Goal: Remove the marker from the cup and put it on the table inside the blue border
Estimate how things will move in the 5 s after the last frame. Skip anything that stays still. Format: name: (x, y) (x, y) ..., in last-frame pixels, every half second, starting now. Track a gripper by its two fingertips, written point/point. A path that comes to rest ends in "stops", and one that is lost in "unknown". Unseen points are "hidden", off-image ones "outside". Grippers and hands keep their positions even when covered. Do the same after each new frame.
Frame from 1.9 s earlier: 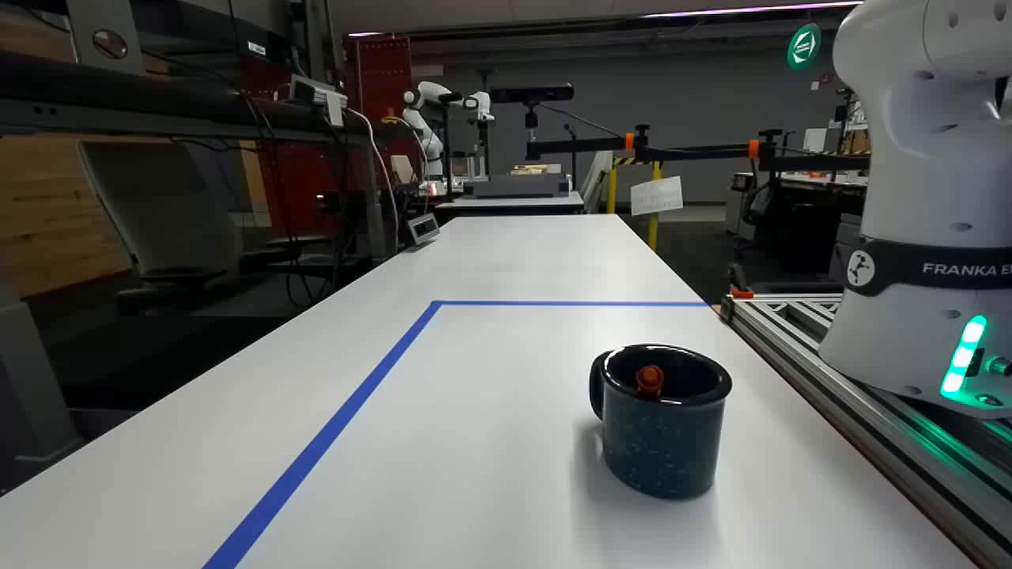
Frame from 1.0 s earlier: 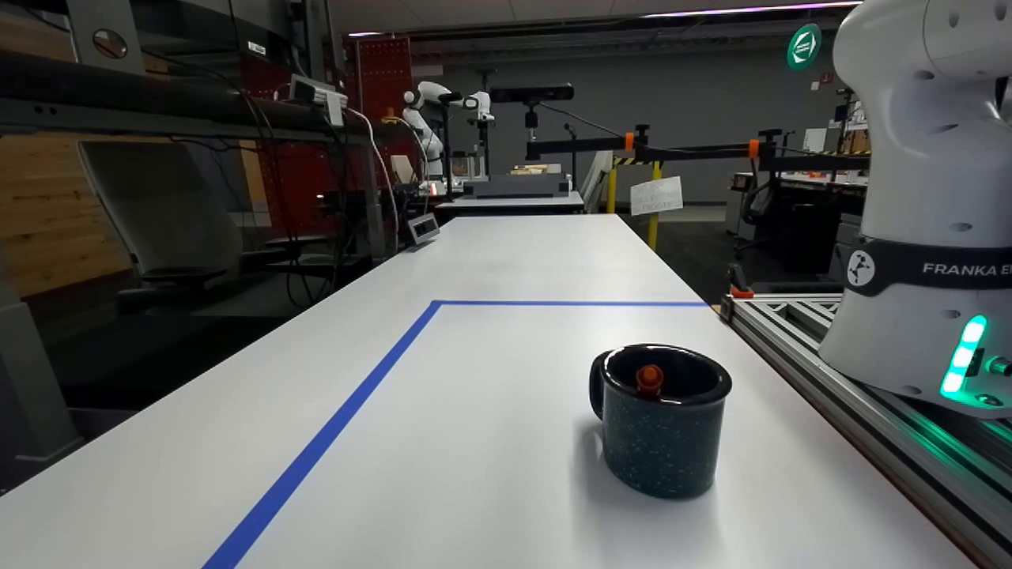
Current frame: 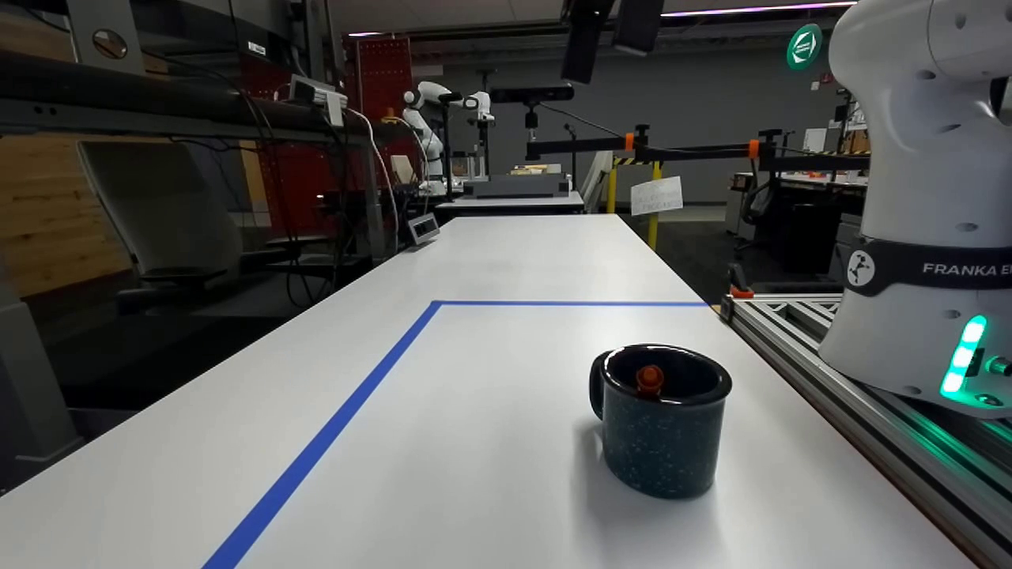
gripper: (574, 84)/(627, 59) (530, 104)/(614, 106) (485, 163)/(597, 168) (628, 239)/(754, 239) (633, 223)/(740, 257) (576, 270)/(678, 315) (575, 285)/(675, 329) (583, 305)/(684, 349) (597, 334)/(688, 371) (625, 369)/(666, 386) (636, 379)/(658, 388)

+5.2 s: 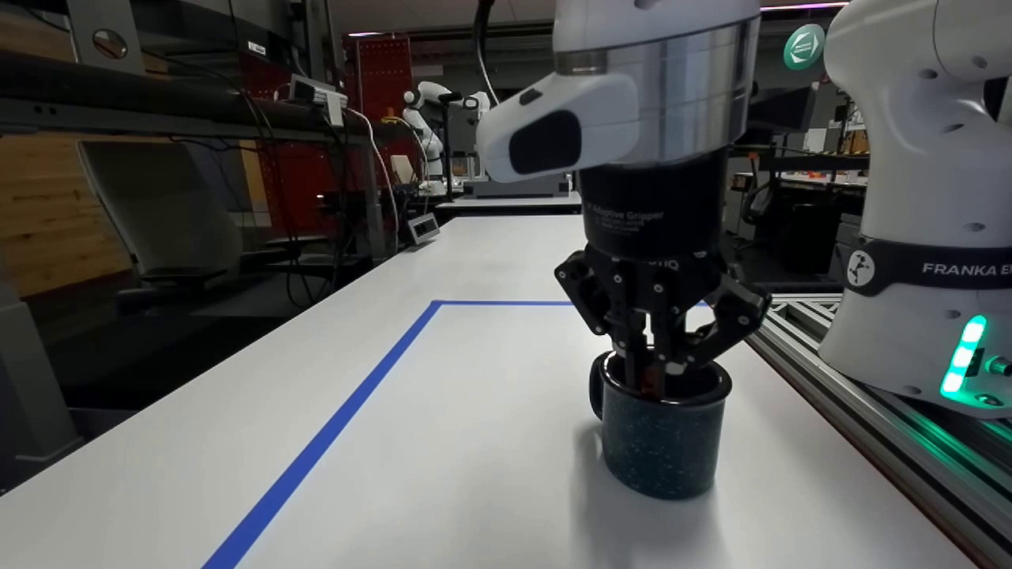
orange-capped marker: (658, 417) (640, 362) (609, 296) (618, 268) (627, 278) (621, 322) (607, 359) (593, 369) (584, 375) stops
gripper: (636, 378)/(656, 386) (620, 325)/(640, 331) (584, 246)/(602, 251) (599, 219)/(615, 223) (603, 229)/(614, 233) (589, 290)/(596, 297) (572, 357)/(577, 364) (542, 354)/(546, 363) (509, 342)/(522, 378) (544, 387)/(552, 434) (578, 407)/(572, 461)

